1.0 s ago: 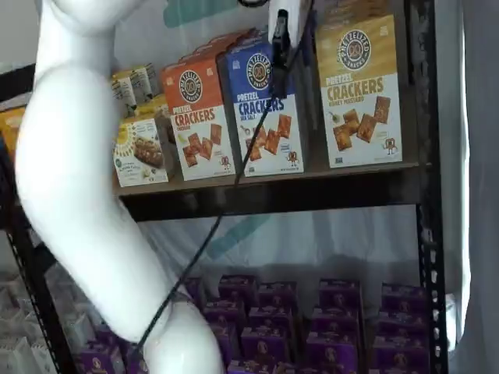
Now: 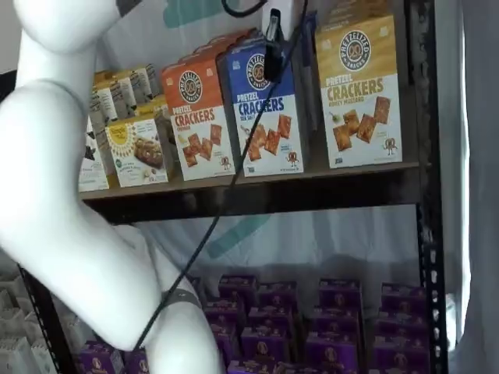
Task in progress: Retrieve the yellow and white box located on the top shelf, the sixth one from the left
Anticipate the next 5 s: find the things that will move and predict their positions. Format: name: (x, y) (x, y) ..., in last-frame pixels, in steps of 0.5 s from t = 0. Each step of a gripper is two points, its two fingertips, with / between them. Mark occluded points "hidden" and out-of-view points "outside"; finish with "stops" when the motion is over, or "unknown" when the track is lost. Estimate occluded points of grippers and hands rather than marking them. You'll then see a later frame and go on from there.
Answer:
black two-finger gripper: (272, 81)/(280, 73) (288, 62)/(296, 56) (316, 51)/(321, 45) (322, 49)/(327, 43) (325, 45)/(331, 39) (332, 46)/(337, 40) (336, 55)/(341, 48) (338, 58)/(343, 51) stops

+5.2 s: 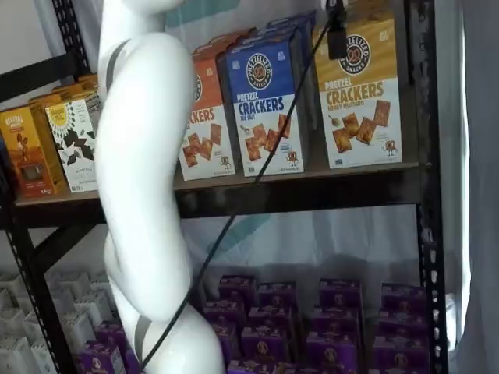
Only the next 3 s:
yellow and white pretzel crackers box: (359, 94) (359, 94) (355, 93) (350, 94) (337, 104) (312, 120) (288, 136)
black two-finger gripper: (338, 58)/(342, 55) (338, 56)/(342, 53) (335, 53)/(339, 50) (329, 53)/(334, 50) (314, 63)/(320, 60) (289, 79)/(295, 74) (264, 94)/(271, 89)

